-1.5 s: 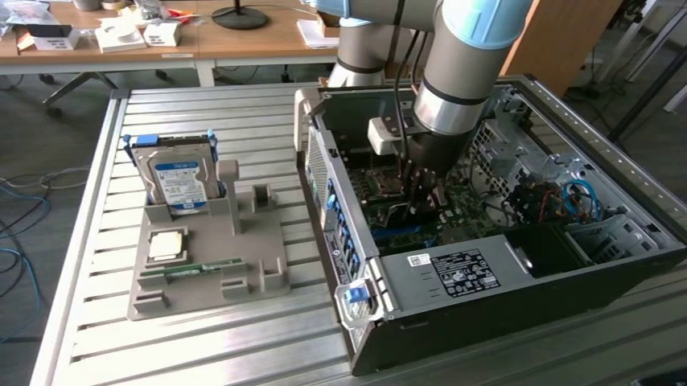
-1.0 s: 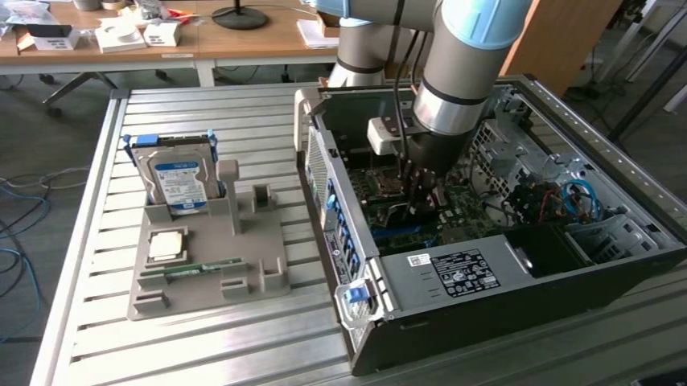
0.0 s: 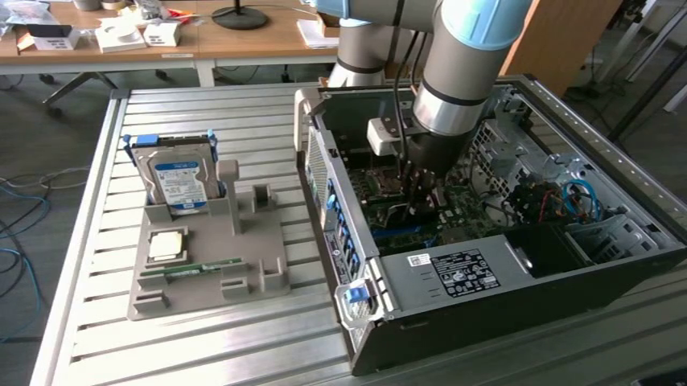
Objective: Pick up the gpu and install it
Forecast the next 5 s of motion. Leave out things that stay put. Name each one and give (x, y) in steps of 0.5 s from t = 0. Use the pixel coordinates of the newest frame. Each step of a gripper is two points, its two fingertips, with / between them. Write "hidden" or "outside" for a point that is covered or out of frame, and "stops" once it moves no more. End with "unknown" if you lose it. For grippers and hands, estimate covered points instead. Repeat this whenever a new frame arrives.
robot gripper: (412, 213)/(411, 209) (412, 214)/(411, 209) (412, 214)/(411, 210) (411, 214)/(410, 210) (411, 215)/(410, 210) (412, 216)/(409, 207) (412, 216)/(408, 204) (414, 211)/(408, 198) (415, 206)/(409, 193) (416, 200)/(410, 187) (417, 195)/(411, 182)

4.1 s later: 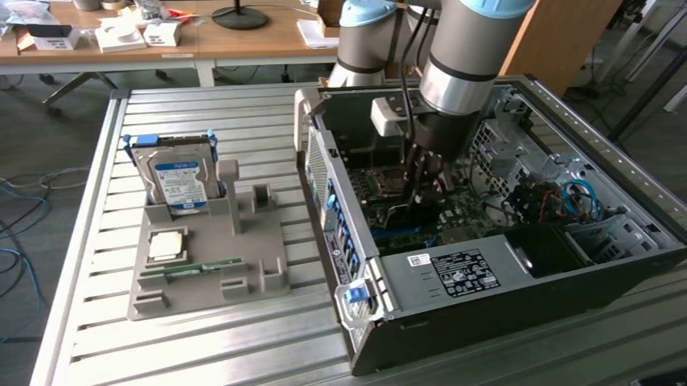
robot gripper: (415, 205)/(409, 192) (416, 199)/(410, 186) (417, 193)/(411, 181) (418, 188)/(412, 175) (419, 183)/(413, 170) (420, 178)/(414, 166) (421, 176)/(414, 163) stops

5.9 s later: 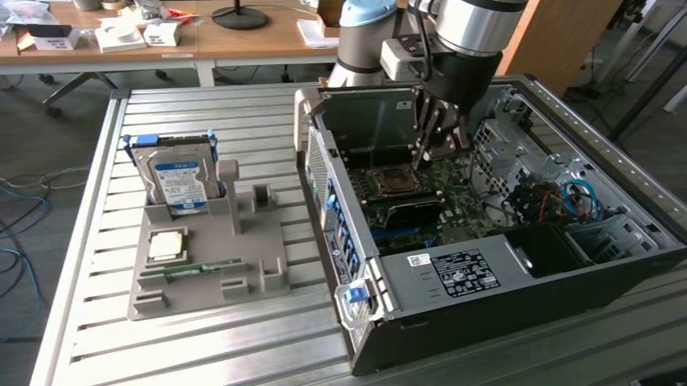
robot gripper: (414, 169)/(413, 166) (414, 169)/(413, 166) (412, 172)/(411, 169) (410, 176)/(409, 173) (409, 180)/(408, 176) (407, 183)/(406, 179) (403, 184)/(402, 181) (400, 186)/(399, 183) (399, 189)/(398, 186) (398, 192)/(396, 189) (396, 195)/(395, 192)

